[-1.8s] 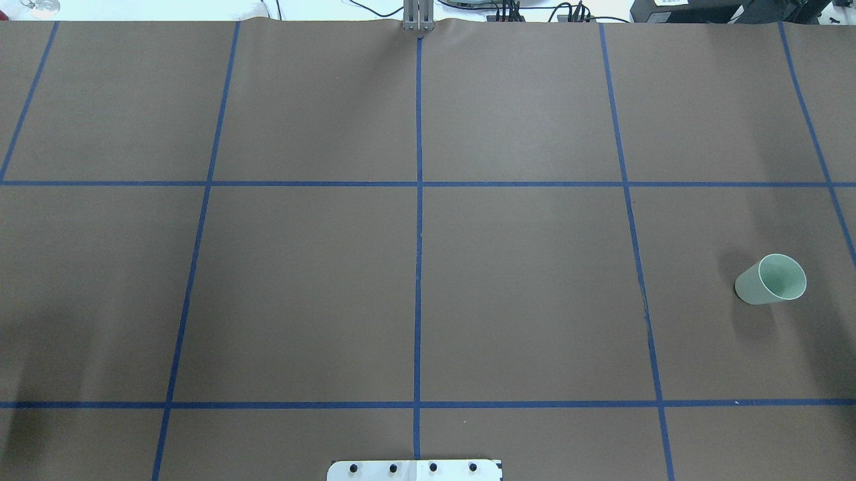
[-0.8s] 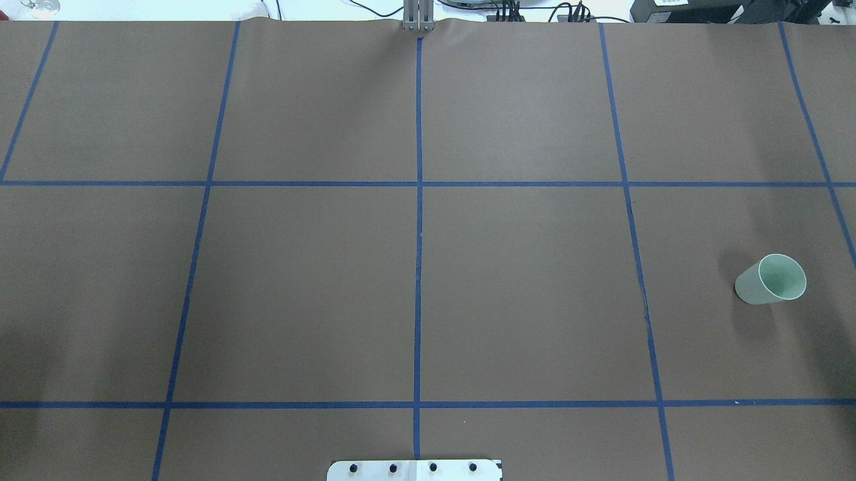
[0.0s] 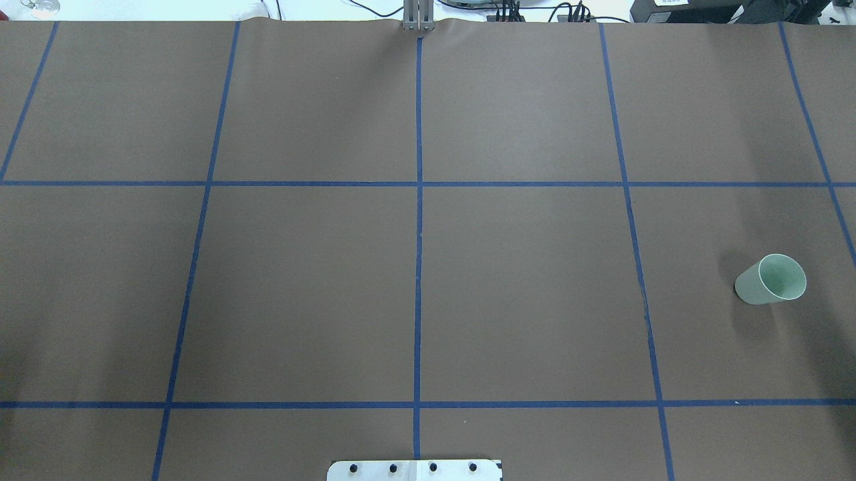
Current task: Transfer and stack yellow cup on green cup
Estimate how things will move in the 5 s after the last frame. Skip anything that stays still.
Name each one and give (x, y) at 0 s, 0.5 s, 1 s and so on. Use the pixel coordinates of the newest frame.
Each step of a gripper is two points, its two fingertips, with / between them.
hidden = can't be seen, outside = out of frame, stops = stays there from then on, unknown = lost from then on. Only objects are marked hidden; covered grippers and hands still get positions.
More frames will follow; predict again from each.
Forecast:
yellow cup: hidden hidden hidden hidden hidden hidden hidden (107, 92) (269, 109) (388, 138) (418, 150)
robot's left gripper: outside outside outside outside outside outside outside (72, 116)/(107, 94) (260, 122)/(295, 111) (381, 143)/(415, 149) (429, 147)/(462, 162)
robot's right gripper: outside outside outside (855, 226)/outside (855, 228)/outside (849, 222)/outside (842, 213)/outside (829, 190)/outside (806, 158)/(851, 164) (730, 120)/(776, 129) (642, 115)/(689, 118)

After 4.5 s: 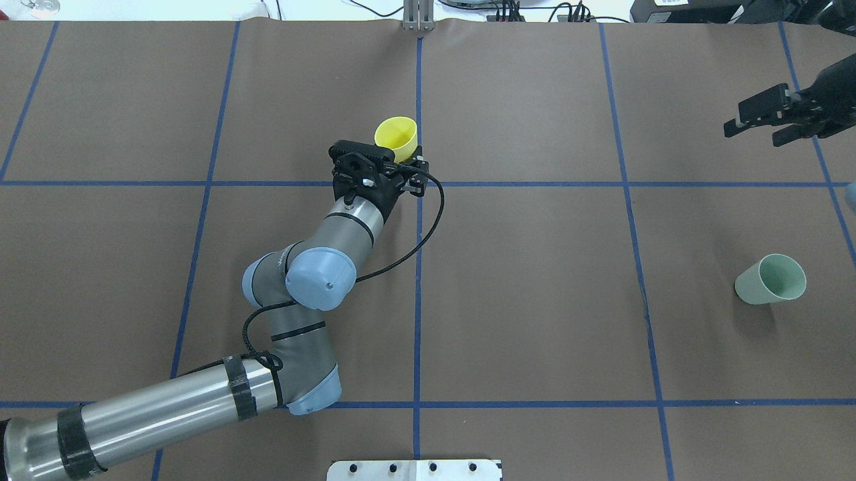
yellow cup: (396, 140) (419, 151) (442, 161) (452, 171) (458, 186) (464, 192) (465, 192) (467, 191) (467, 190) (468, 189) (538, 172)
robot's left gripper: (385, 144)/(419, 150) (430, 147)/(463, 163) (441, 151)/(471, 177) (439, 161)/(468, 189) (451, 176)/(478, 206) (453, 177)/(481, 207) (454, 177)/(482, 207) (455, 175)/(484, 206) (454, 176)/(482, 206) (455, 179)/(483, 210) (449, 178)/(488, 220)
robot's right gripper: (724, 120)/(770, 129) (636, 115)/(682, 117) (535, 132)/(583, 131) (482, 148)/(534, 152) (463, 150)/(513, 155) (462, 149)/(509, 154) (463, 153)/(511, 157) (464, 166)/(506, 169) (470, 171)/(496, 173) (481, 170)/(484, 171) (531, 141)/(533, 142)

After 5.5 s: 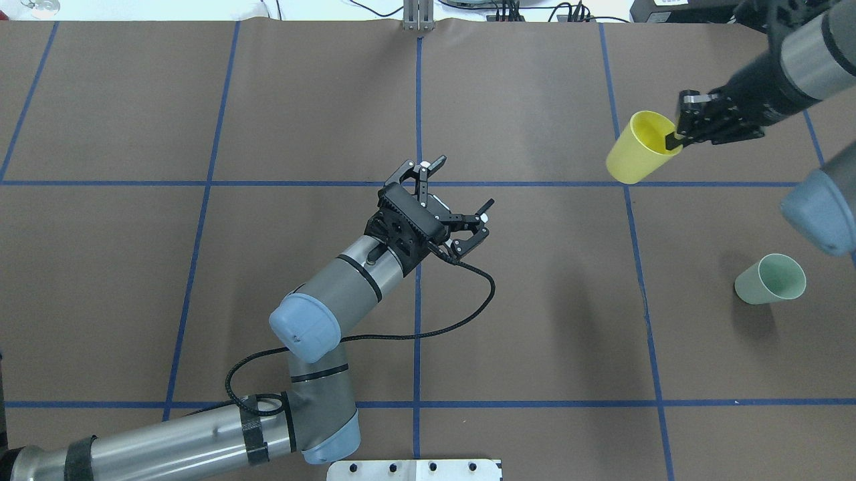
yellow cup: (642, 147) (717, 189) (794, 239) (806, 253) (803, 259) (799, 265) (792, 269) (785, 273) stops
robot's left gripper: (444, 160)/(488, 200) (380, 103)/(425, 134) (349, 95)/(393, 122) (348, 94)/(392, 122) (349, 94)/(392, 122) (350, 93)/(394, 121) (342, 90)/(386, 117) (246, 60)/(292, 84) (100, 51)/(151, 57) outside outside
robot's right gripper: (667, 133)/(669, 134) (793, 197)/(796, 198) (838, 238)/(841, 239) (832, 244)/(834, 245) (831, 251)/(833, 251) (824, 253)/(827, 253) (812, 246)/(836, 251) (824, 214)/outside (847, 159)/outside outside outside

